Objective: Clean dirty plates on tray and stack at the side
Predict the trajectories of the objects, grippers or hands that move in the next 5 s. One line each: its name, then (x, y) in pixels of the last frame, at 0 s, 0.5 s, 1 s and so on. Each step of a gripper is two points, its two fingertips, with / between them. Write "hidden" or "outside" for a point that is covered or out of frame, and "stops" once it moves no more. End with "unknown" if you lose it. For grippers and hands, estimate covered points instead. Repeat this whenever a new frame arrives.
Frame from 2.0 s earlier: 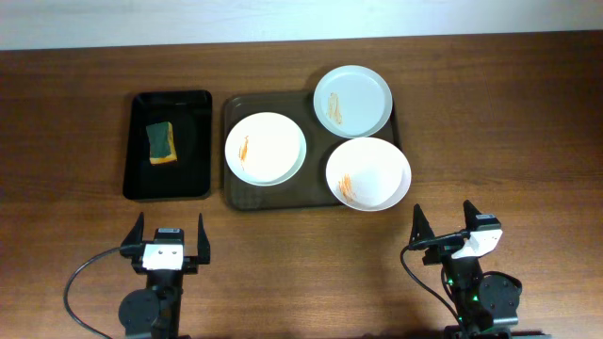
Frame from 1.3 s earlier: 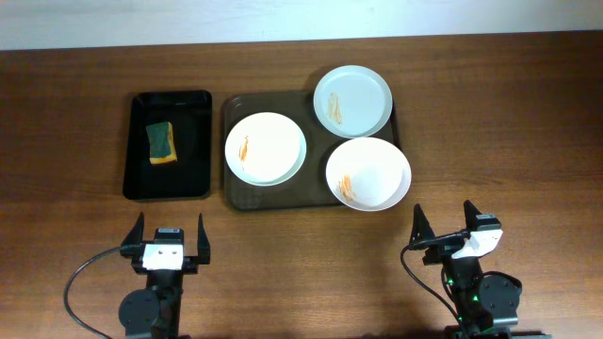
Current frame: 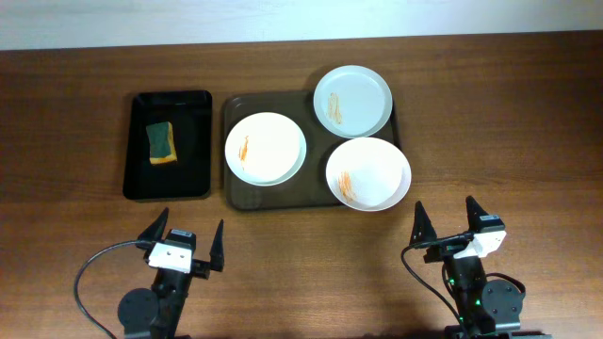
robot's left gripper: (169, 210)/(219, 221) (161, 202)/(214, 214) (147, 150)/(202, 162) (151, 128)/(201, 135) (147, 127)/(197, 129) (135, 115)/(181, 106) (138, 128)/(181, 118) (138, 127)/(181, 117) (143, 134)/(177, 127) (155, 141)/(181, 135) (146, 132)/(172, 126)
robot's right gripper: (420, 203)/(466, 198) (423, 200)/(472, 194) (425, 169)/(477, 163) (405, 143)/(452, 142) (356, 114)/(392, 114) (297, 132)/(325, 133) (296, 146)/(315, 149) (298, 148)/(306, 149) (301, 149)/(301, 149) stops

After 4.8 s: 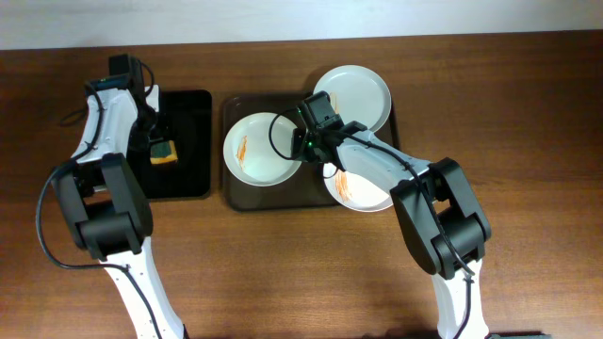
green and yellow sponge: (161, 143) (161, 143) (164, 141) (179, 129) (229, 120) (240, 143) (243, 155) (248, 140) (253, 125) (248, 136) (242, 139)
robot's left gripper: (155, 144)/(179, 138) (149, 138)/(173, 132) (165, 142)/(166, 142) (186, 126)/(186, 126) (238, 114)/(239, 114) (256, 141)/(257, 141) (248, 139)/(248, 139) (248, 154)/(249, 154) (257, 122)/(257, 123) (251, 133)/(252, 133) (247, 144)/(247, 144)

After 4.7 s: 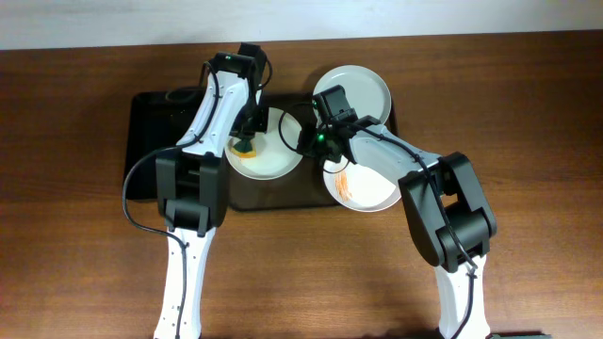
green and yellow sponge: (245, 141) (240, 138) (243, 143) (251, 153) hidden (259, 149) (253, 145) (255, 154) (255, 140) (247, 152) (252, 150)
robot's left gripper: (249, 140)/(249, 140) (240, 129)/(240, 129) (247, 153)/(248, 153) (245, 134)/(246, 134) (249, 140)/(249, 140) (265, 127)/(266, 128) (242, 141)/(243, 141) (268, 158)/(268, 158) (252, 131)/(253, 131) (241, 154)/(242, 154) (259, 140)/(260, 140)
robot's right gripper: (302, 148)/(303, 148) (303, 148)/(304, 148) (303, 148)/(303, 148) (303, 147)/(303, 147) (303, 148)/(303, 148) (302, 149)/(302, 149) (301, 149)/(301, 149) (301, 149)/(301, 149) (300, 150)/(300, 150) (300, 157)/(300, 157) (299, 166)/(299, 166)

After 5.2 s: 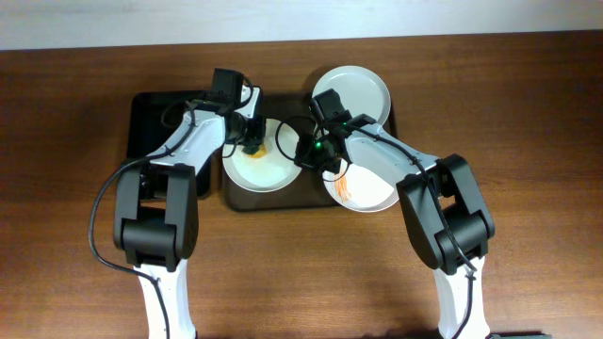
green and yellow sponge: (254, 142) (247, 153) (251, 144) (222, 134) (182, 134) (168, 136) (168, 136) (168, 135) (172, 133) (180, 130) (186, 129)
cream white plate: (263, 155) (261, 158) (259, 159) (263, 163) (288, 148) (301, 130) (297, 121) (294, 112) (329, 102) (391, 91) (452, 120)
robot's left gripper: (257, 137)/(257, 137) (242, 157)/(242, 156) (263, 128)/(264, 128) (234, 126)/(234, 126) (174, 131)/(174, 131) (171, 129)/(171, 129) (171, 128)/(171, 128) (171, 128)/(171, 127) (170, 127)/(170, 127) (179, 125)/(179, 125) (190, 121)/(190, 121)
robot's right gripper: (299, 166)/(299, 166) (297, 167)/(297, 167) (297, 167)/(297, 167) (296, 167)/(296, 167) (333, 138)/(333, 138) (328, 119)/(328, 119) (326, 108)/(326, 108) (318, 117)/(318, 117) (338, 112)/(338, 112) (414, 105)/(415, 105) (500, 149)/(501, 149)

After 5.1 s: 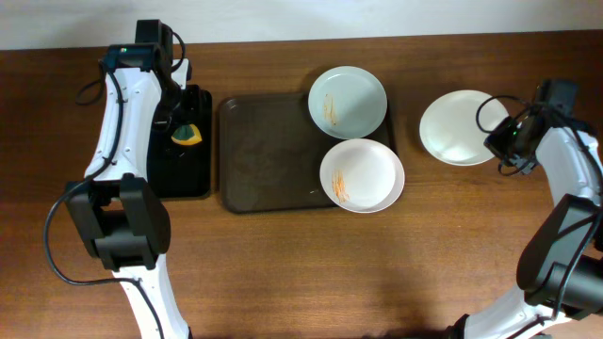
cream white plate: (464, 128) (456, 139) (451, 142) stops
pinkish white plate: (362, 176) (362, 176) (362, 176) (362, 176) (357, 175) (347, 174) (334, 171) stops
robot's right gripper: (497, 150)/(497, 150) (482, 163)/(487, 167) (489, 147)/(503, 159) (412, 177)/(429, 185) (400, 189)/(416, 195) (373, 195)/(373, 195) (330, 192)/(332, 192) (361, 191)/(370, 192) (360, 192)/(381, 193) (348, 185)/(369, 190) (359, 172)/(377, 177)

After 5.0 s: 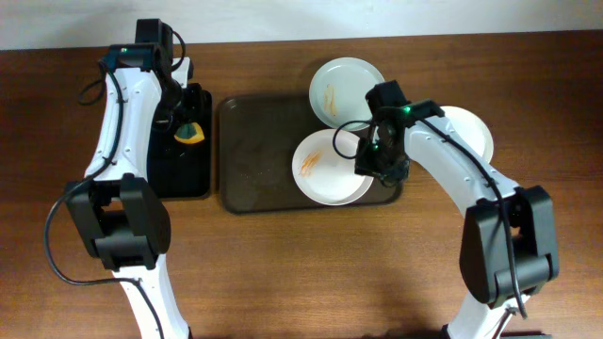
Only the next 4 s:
green and yellow sponge: (189, 128) (189, 128) (189, 129) (190, 130) (196, 130) (218, 137) (245, 145) (252, 156) (251, 153)
pinkish white plate: (334, 167) (309, 173) (287, 179) (280, 178) (279, 178) (277, 169) (274, 157) stops
robot's left gripper: (193, 119)/(193, 119) (193, 120)/(193, 120) (193, 121)/(193, 121) (193, 122)/(194, 122) (198, 122)/(199, 122) (210, 121)/(211, 121) (255, 140)/(255, 140) (258, 147)/(258, 147) (266, 143)/(266, 143)
robot's right gripper: (359, 172)/(377, 177) (366, 182)/(369, 183) (323, 180)/(323, 180) (309, 177)/(323, 175) (306, 185)/(324, 187) (307, 174)/(308, 174) (311, 159)/(311, 159) stops

